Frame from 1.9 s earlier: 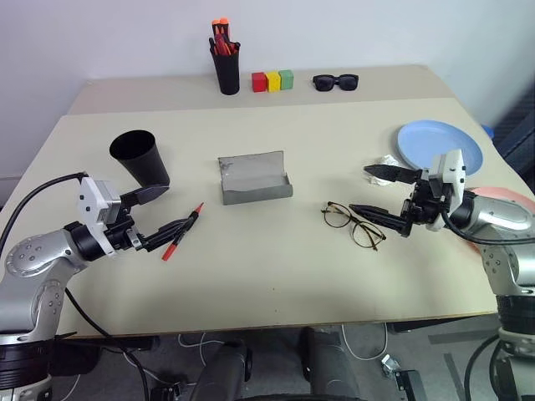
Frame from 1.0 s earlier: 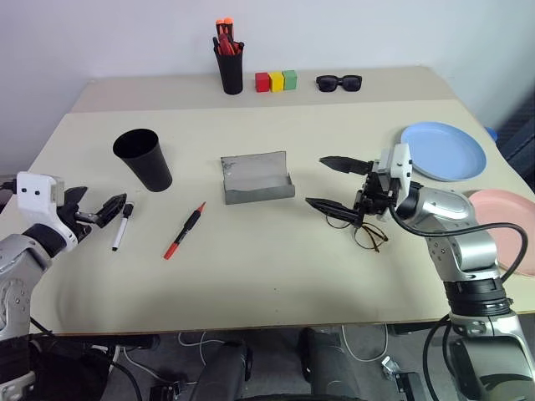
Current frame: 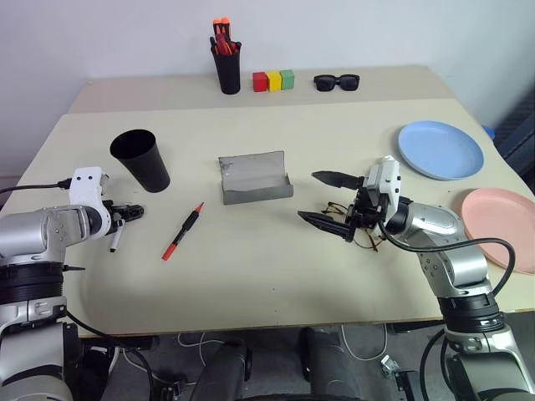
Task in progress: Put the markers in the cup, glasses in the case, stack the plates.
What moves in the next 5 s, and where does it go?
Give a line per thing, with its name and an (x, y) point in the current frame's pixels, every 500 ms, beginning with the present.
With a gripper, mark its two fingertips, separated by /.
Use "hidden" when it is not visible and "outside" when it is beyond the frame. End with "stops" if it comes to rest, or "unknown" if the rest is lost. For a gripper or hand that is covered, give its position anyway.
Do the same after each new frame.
white marker with black cap: (120, 228) (93, 183) (59, 118) (103, 103) (142, 146) hidden (145, 160) stops
red and black marker: (182, 231) (182, 231) (182, 231) (182, 231) (182, 231) (182, 231) (182, 231) (182, 231) (171, 199) (143, 117) (101, 53)
left gripper: (115, 210)/(143, 210) (88, 158)/(104, 159) (47, 84)/(55, 86) (88, 69)/(97, 70) (93, 85)/(135, 91) (89, 86)/(138, 93) (143, 159)/(183, 169) (178, 204)/(211, 213) (171, 178)/(195, 184) (138, 94)/(153, 97) (89, 26)/(98, 27)
right gripper: (312, 174)/(298, 212) (317, 169)/(304, 206) (320, 162)/(308, 198) (319, 153)/(305, 189) (321, 152)/(305, 188) (319, 151)/(303, 188) (320, 155)/(305, 192) (323, 174)/(310, 212) (324, 182)/(314, 220) (325, 170)/(312, 205) (326, 160)/(311, 193)

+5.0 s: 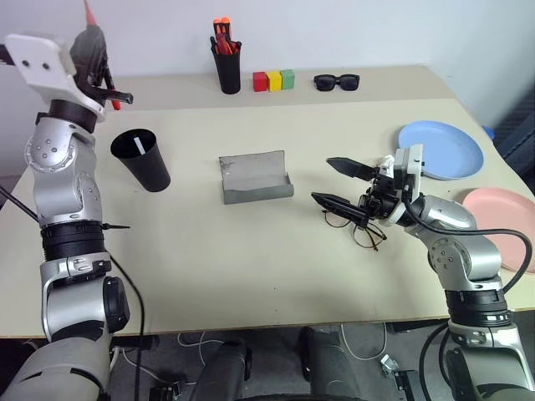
red and black marker: (101, 53) (115, 105) (126, 127) (137, 142) (145, 154) stops
grey glasses case: (255, 178) (255, 178) (255, 178) (255, 178) (255, 178) (252, 191) (249, 205) (247, 213) stops
round-framed eyeglasses: (354, 226) (354, 226) (354, 226) (354, 226) (354, 226) (354, 226) (354, 226) (354, 226) (354, 226) (349, 222) (267, 175)
left gripper: (89, 26)/(98, 27) (103, 80)/(110, 80) (153, 121)/(162, 127) (213, 158)/(224, 172) (262, 190)/(271, 206) (261, 194)/(271, 215) (259, 198)/(271, 224) (252, 185)/(264, 220) (226, 197)/(237, 235) (222, 203)/(234, 241) (184, 219)/(201, 250)
right gripper: (326, 160)/(311, 193) (327, 157)/(311, 191) (327, 154)/(311, 188) (328, 150)/(310, 185) (329, 149)/(310, 182) (333, 159)/(314, 192) (337, 170)/(318, 203) (363, 195)/(346, 225) (356, 211)/(349, 227) (351, 214)/(349, 217) (273, 167)/(271, 170)

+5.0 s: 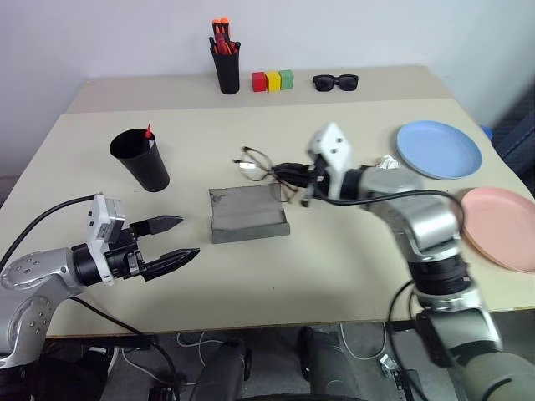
grey glasses case: (247, 213) (247, 213) (247, 213) (247, 213) (247, 213) (246, 219) (247, 226) (248, 228) stops
round-framed eyeglasses: (267, 175) (245, 197) (246, 221) (246, 223) (244, 224) (243, 224) hidden hidden hidden hidden hidden
pink plate: (507, 229) (507, 229) (507, 229) (507, 229) (505, 227) (504, 226) (504, 226) (504, 226) (504, 226) (506, 226) (490, 125)
left gripper: (184, 219)/(201, 250) (186, 215)/(205, 248) (187, 209)/(206, 243) (184, 161)/(200, 176) (216, 156)/(221, 160) (232, 184)/(235, 186) (234, 187)/(239, 196) (234, 171)/(244, 189) (234, 165)/(246, 190) (242, 171)/(252, 198) (238, 171)/(250, 199)
right gripper: (273, 167)/(271, 170) (247, 188)/(244, 192) (256, 208)/(250, 218) (268, 150)/(248, 175) (274, 143)/(251, 172) (276, 144)/(253, 173) (322, 151)/(296, 176) (398, 163)/(368, 182) (462, 189)/(431, 205) (473, 222)/(464, 238) (450, 134)/(444, 144)

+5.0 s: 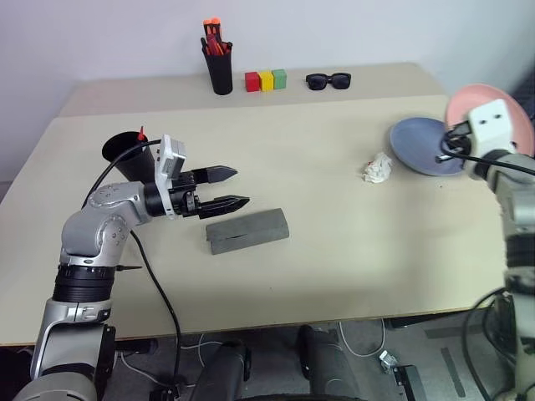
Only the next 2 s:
pink plate: (490, 125) (435, 141) (430, 141) (429, 141) (425, 140)
crumpled white paper: (379, 169) (379, 169) (375, 168) (378, 159) (415, 146)
left gripper: (238, 171)/(250, 199) (229, 170)/(246, 199) (228, 168)/(244, 195) stops
right gripper: (450, 134)/(444, 144) (402, 145)/(390, 155) (388, 153)/(363, 164) (381, 149)/(365, 159) (412, 136)/(399, 147)

